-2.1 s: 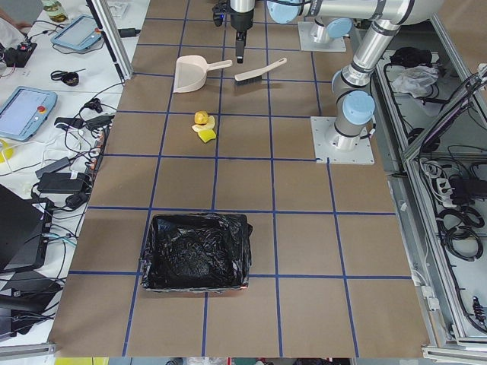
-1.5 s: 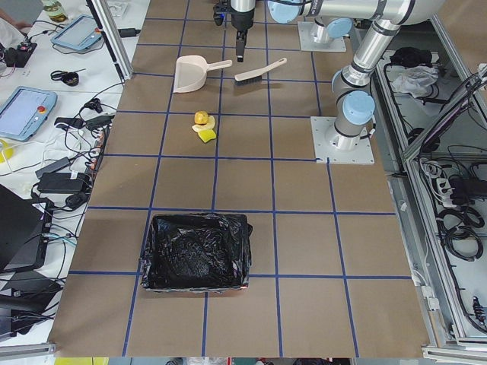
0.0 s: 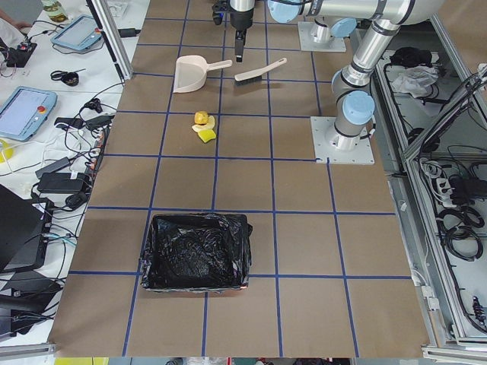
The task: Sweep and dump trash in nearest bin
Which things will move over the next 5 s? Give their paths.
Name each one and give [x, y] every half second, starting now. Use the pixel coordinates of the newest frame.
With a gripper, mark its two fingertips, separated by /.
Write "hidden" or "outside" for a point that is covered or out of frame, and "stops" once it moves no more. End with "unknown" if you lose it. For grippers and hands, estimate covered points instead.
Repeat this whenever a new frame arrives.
beige dustpan: [193, 73] [193, 73] [193, 73] [193, 73] [193, 73] [193, 73] [193, 73] [190, 73] [180, 73] [170, 73] [165, 82]
beige hand brush: [256, 74] [256, 74] [256, 74] [256, 74] [255, 73] [255, 71] [256, 69] [256, 66] [253, 64] [251, 62] [246, 62]
robot's left gripper: [239, 62]/[241, 46] [228, 59]/[230, 44] [210, 58]/[212, 43] [201, 60]/[202, 46] [205, 65]/[205, 51] [213, 66]/[213, 54] [218, 69]/[220, 56] [222, 70]/[223, 62] [221, 67]/[222, 62] [207, 66]/[208, 61] [193, 84]/[196, 79]
robot's right gripper: [247, 16]/[248, 5] [265, 44]/[263, 33] [277, 64]/[273, 53] [280, 69]/[276, 59] [278, 67]/[277, 63] [279, 67]/[277, 63] [280, 68]/[280, 64] [280, 68]/[280, 65] [278, 68]/[279, 65] [275, 68]/[277, 65] [264, 73]/[267, 70]

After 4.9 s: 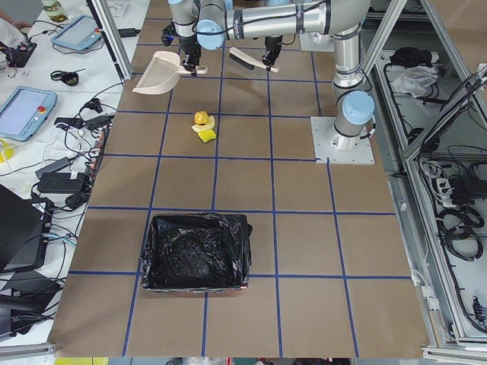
beige dustpan: [162, 73] [174, 105] [186, 138] [195, 163] [194, 162] [193, 162] [192, 162] [191, 161] [191, 161] stops
beige hand brush: [249, 60] [240, 68] [231, 76] [223, 85] [222, 96] [221, 107] [223, 113] [225, 119] [223, 122] [218, 126] [213, 131]
yellow sponge piece: [207, 135] [207, 135] [207, 135] [207, 135] [207, 135] [207, 135] [207, 135] [207, 135] [206, 136] [203, 139] [199, 145]
robot's left gripper: [195, 76]/[197, 70] [194, 121]/[200, 115] [197, 174]/[206, 170] [200, 187]/[209, 185] [197, 191]/[205, 190] [189, 188]/[197, 188] [187, 188]/[195, 188] [187, 188]/[195, 188] [187, 189]/[195, 188] [185, 186]/[193, 186] [183, 184]/[192, 184]
robot's right gripper: [268, 70]/[271, 68] [255, 80]/[259, 77] [244, 89]/[247, 87] [239, 98]/[243, 95] [234, 106]/[238, 103] [231, 120]/[236, 118] [235, 124]/[240, 122] [241, 127]/[246, 125] [244, 129]/[248, 126] [240, 133]/[243, 129] [240, 135]/[241, 131]

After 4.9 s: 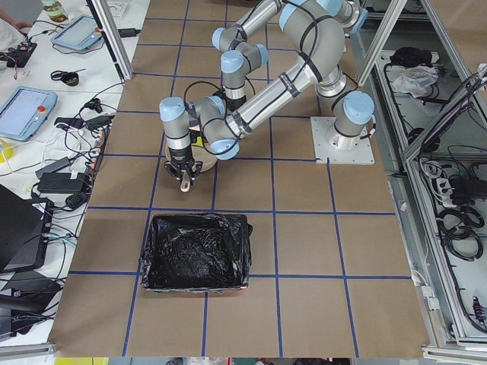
beige hand brush: [213, 129] [212, 135] [209, 135] [202, 121] [196, 110] [198, 118] [199, 127] [200, 134] [204, 118] [207, 102] [220, 86]
yellow sponge piece: [199, 142] [199, 152] [199, 158] stops
round orange bun: hidden hidden [191, 130] [191, 130] [191, 131] [191, 138] [191, 144] [191, 150] stops
robot's right gripper: [239, 134]/[241, 131] [244, 137]/[244, 133] [241, 132]/[241, 128] [220, 113]/[222, 110] [210, 114]/[215, 112] [211, 120]/[215, 118] [221, 124]/[224, 121] [228, 125]/[227, 122] [233, 128]/[231, 125] [227, 103]/[227, 100] [247, 78]/[247, 75]

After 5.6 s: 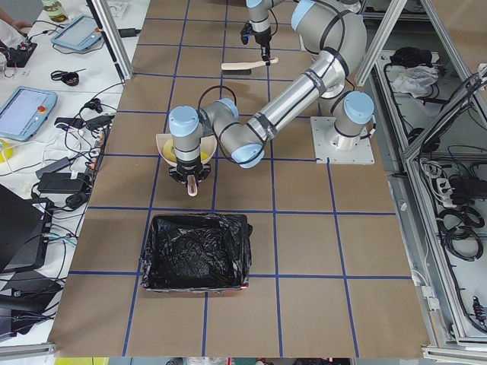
beige dustpan: [187, 152] [190, 179] [192, 206] [194, 230] [193, 243] [192, 257] [193, 265] [191, 263] [182, 259] [177, 252] [173, 246]
yellow sponge piece: [200, 156] [205, 183] [211, 211] [215, 232] hidden hidden hidden hidden [215, 251] [208, 260] [201, 268]
round orange bun: [188, 152] [193, 179] [198, 206] [202, 230] [202, 239] [203, 249] [203, 255] hidden hidden hidden [213, 229]
pale curved croissant: [172, 151] [176, 180] [180, 208] [183, 232] [184, 242] [186, 252] [186, 257] hidden hidden hidden [204, 239]
robot's left gripper: [188, 185]/[197, 184] [199, 211]/[208, 208] [215, 245]/[225, 241] [226, 278]/[236, 273] [220, 304]/[231, 299] [214, 311]/[225, 307] [203, 304]/[215, 303] [195, 305]/[208, 306] [177, 291]/[191, 293] [165, 281]/[178, 286] [159, 266]/[172, 272]
robot's right gripper: [268, 65]/[268, 62] [273, 66]/[273, 63] [274, 69]/[274, 66] [275, 71]/[274, 67] [274, 71]/[273, 68] [273, 73]/[273, 65] [271, 72]/[271, 64] [255, 59]/[256, 50] [237, 22]/[238, 12] outside outside

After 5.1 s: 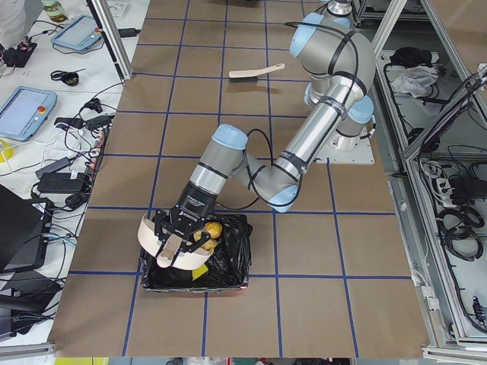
beige dustpan: [172, 244] [159, 195] [151, 144] [145, 92] [159, 71] [171, 68] [183, 69] [193, 69] stops
robot's left gripper: [157, 259]/[169, 265] [165, 225]/[178, 228] [166, 171]/[177, 172] [174, 117]/[182, 115] [193, 84]/[198, 81] [210, 78]/[213, 74] [219, 74]/[221, 69] [225, 73]/[226, 68] stops

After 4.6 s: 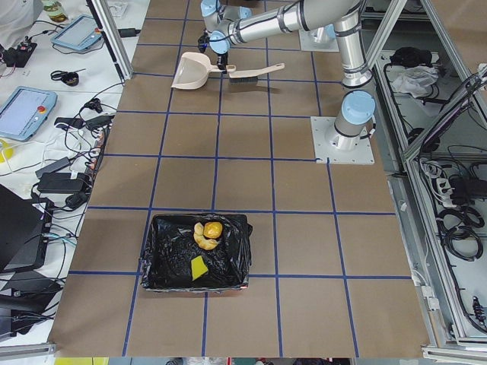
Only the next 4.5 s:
robot's left gripper: [226, 73]/[227, 69] [227, 75]/[227, 70] [227, 75]/[228, 70] [226, 73]/[226, 69] [226, 72]/[227, 67] [224, 71]/[226, 59] [220, 75]/[222, 62] [212, 73]/[213, 59] [207, 70]/[211, 56] [220, 74]/[224, 59]

